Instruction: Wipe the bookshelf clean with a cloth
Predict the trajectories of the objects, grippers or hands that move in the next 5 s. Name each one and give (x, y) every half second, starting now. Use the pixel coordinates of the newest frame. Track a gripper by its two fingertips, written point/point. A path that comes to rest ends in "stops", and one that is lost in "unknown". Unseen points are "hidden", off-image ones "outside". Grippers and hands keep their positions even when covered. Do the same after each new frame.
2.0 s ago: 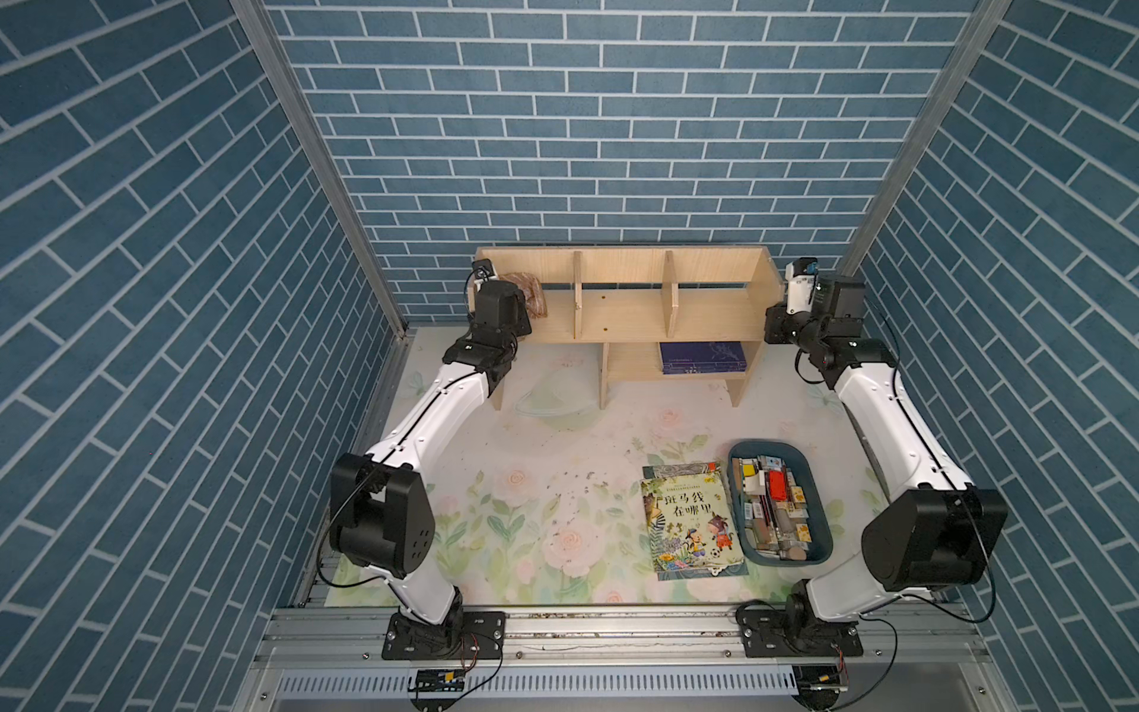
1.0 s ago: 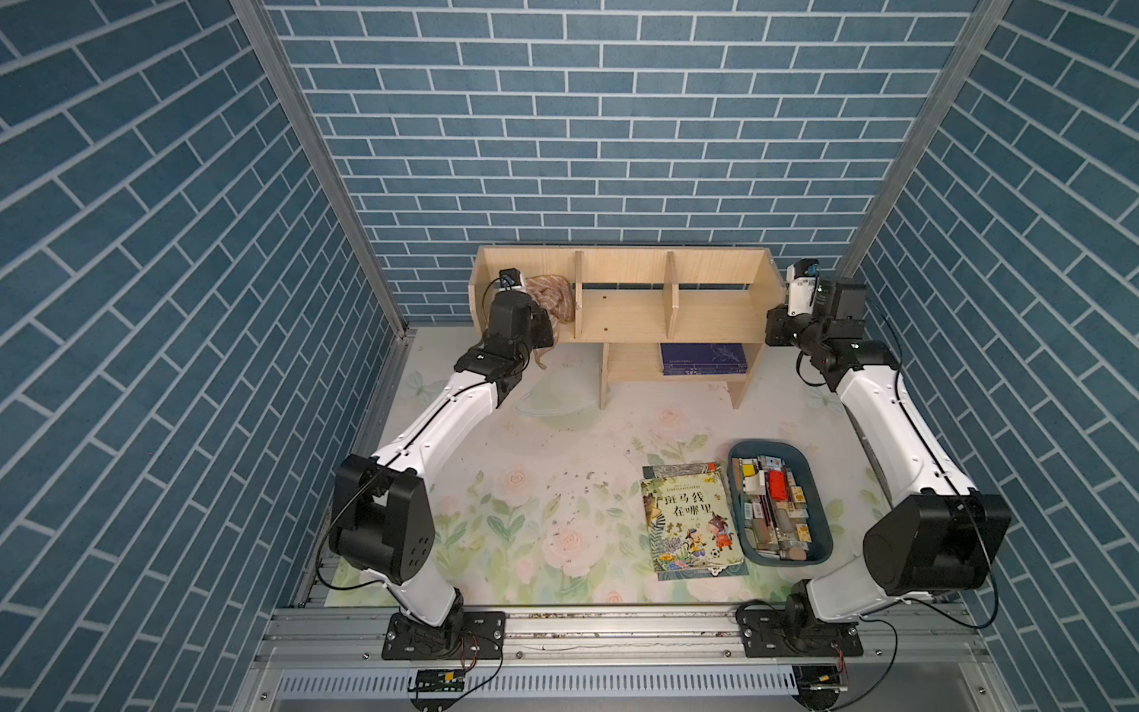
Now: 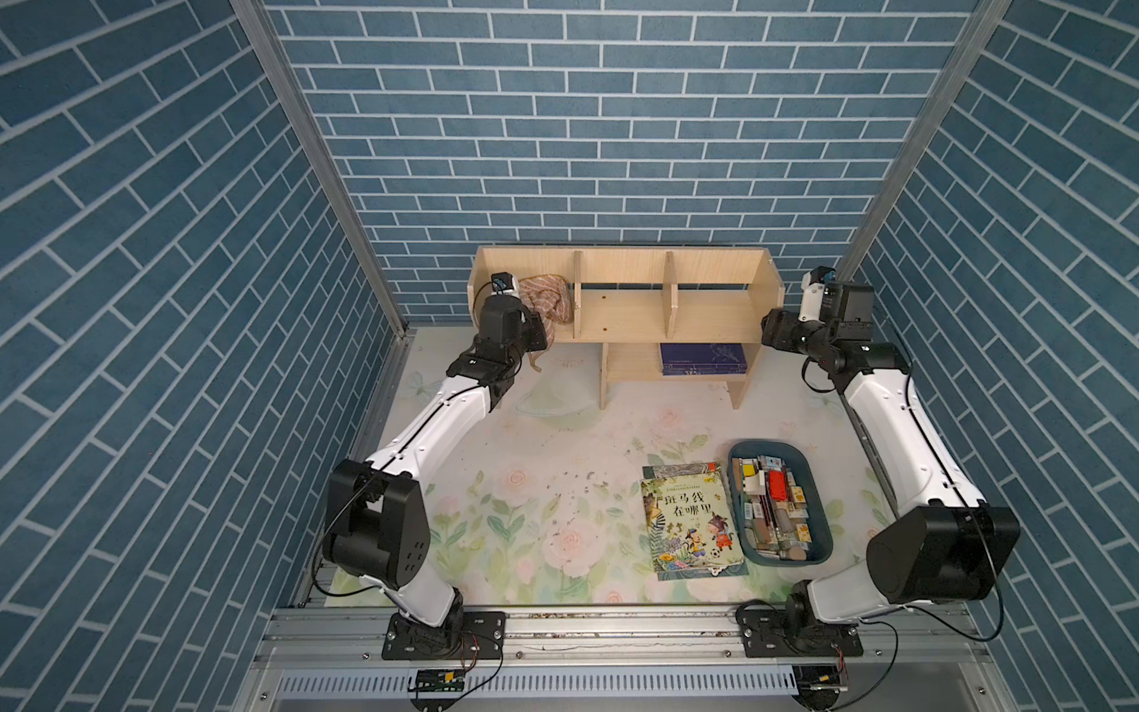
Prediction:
pink striped cloth: (541, 304) (523, 295) (545, 301) (551, 316) (572, 303) (610, 283) (628, 297) (613, 313) (628, 307) (669, 289) (705, 303)
robot's left gripper: (529, 317)/(531, 316) (517, 289)/(519, 289) (528, 286)/(531, 287) (546, 304)/(548, 305) (522, 286)/(540, 293) (432, 291)/(481, 274) (457, 302)/(494, 292) (474, 307)/(489, 303) stops
robot's right gripper: (763, 321)/(800, 327) (788, 263)/(838, 269) (608, 271)/(640, 248) (541, 317)/(562, 295) (570, 301)/(572, 300) (632, 259)/(635, 259) (635, 291)/(637, 291) (610, 309)/(613, 309) (628, 305)/(631, 305) (632, 307)/(635, 306) (751, 281)/(755, 282)

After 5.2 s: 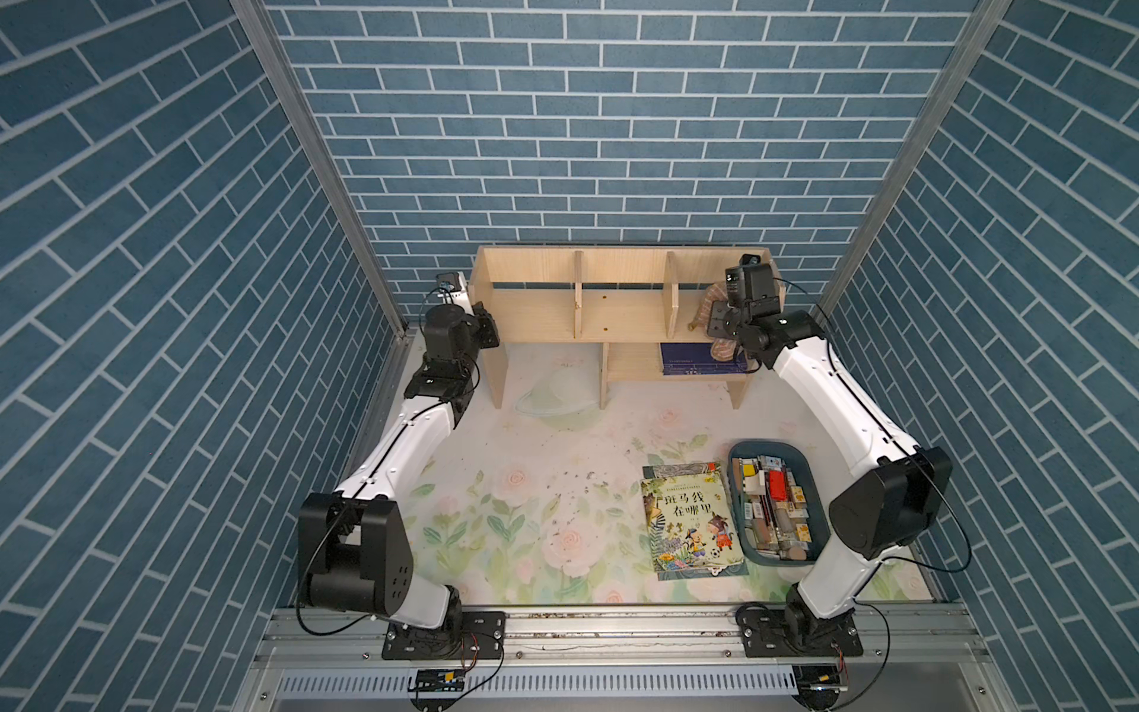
pink striped cloth: (719, 317) (730, 320) (713, 314) (711, 315) (710, 322) (641, 300) (587, 331) (567, 413) (541, 455) stops
robot's left gripper: (476, 306)/(484, 305) (476, 306)/(484, 305) (476, 306)/(484, 305) (477, 306)/(484, 305) (474, 309)/(497, 305) (483, 276)/(518, 275) (574, 290)/(585, 292) (547, 368)/(549, 368) (494, 383)/(540, 375) (414, 445)/(458, 428) (420, 432)/(465, 418)
robot's right gripper: (728, 314)/(731, 314) (735, 319)/(737, 319) (704, 313)/(707, 314) (708, 313)/(711, 313) (723, 313)/(727, 314) (640, 296)/(642, 295) (582, 325)/(584, 323) (627, 388)/(668, 378) (776, 406)/(823, 430) (801, 447)/(848, 470) (762, 420)/(809, 428)

